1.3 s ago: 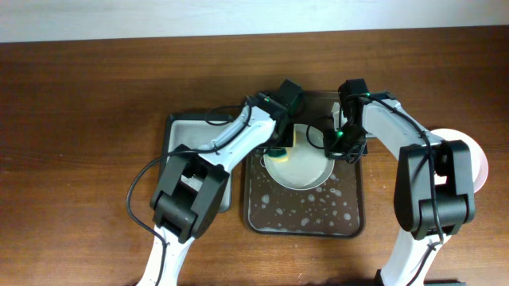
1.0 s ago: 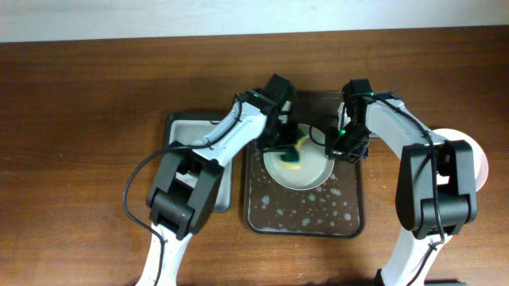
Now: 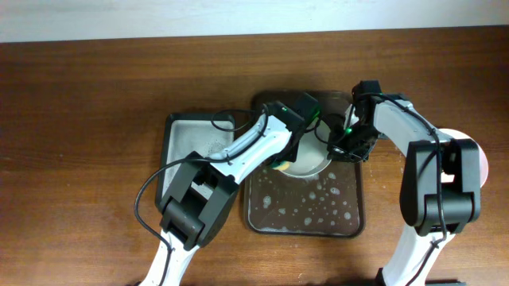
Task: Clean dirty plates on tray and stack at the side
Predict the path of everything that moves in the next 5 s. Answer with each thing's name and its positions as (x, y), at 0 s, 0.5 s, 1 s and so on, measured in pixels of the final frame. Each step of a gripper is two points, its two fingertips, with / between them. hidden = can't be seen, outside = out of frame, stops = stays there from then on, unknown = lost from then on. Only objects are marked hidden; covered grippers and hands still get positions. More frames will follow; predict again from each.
pale grey-white plate: (301, 148) (310, 145) (314, 145) (315, 139) (318, 131) (322, 119) (336, 119) (344, 131) (315, 133) (327, 129) (393, 134)
green and yellow sponge: (284, 158) (233, 157) (192, 165) (196, 167) stops
robot's left gripper: (271, 154)/(271, 154) (244, 132)/(244, 132) (195, 155)/(195, 155) (192, 158)/(203, 158) (165, 137)/(208, 135) stops
robot's right gripper: (330, 158)/(330, 158) (347, 150)/(347, 150) (351, 139)/(351, 139) (347, 142)/(347, 142) (354, 135)/(354, 135) (355, 116)/(355, 116) (356, 122)/(356, 122) (378, 134)/(378, 134) (342, 129)/(343, 129) (340, 124)/(340, 124) (456, 140)/(456, 140)

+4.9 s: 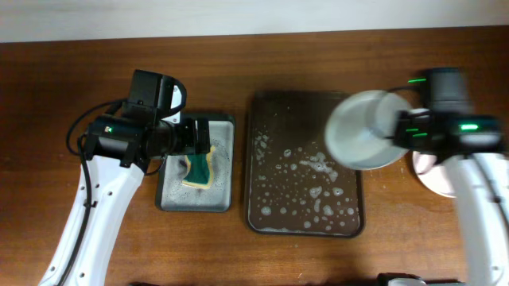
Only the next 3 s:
pale grey-white plate: (368, 130) (464, 150) (451, 162) stops
robot's right gripper: (410, 134)/(410, 134) (486, 180)/(487, 181) (393, 123)/(420, 127) (356, 192)/(401, 162) (337, 188)/(376, 172) (335, 184)/(375, 168) (335, 184)/(375, 168)

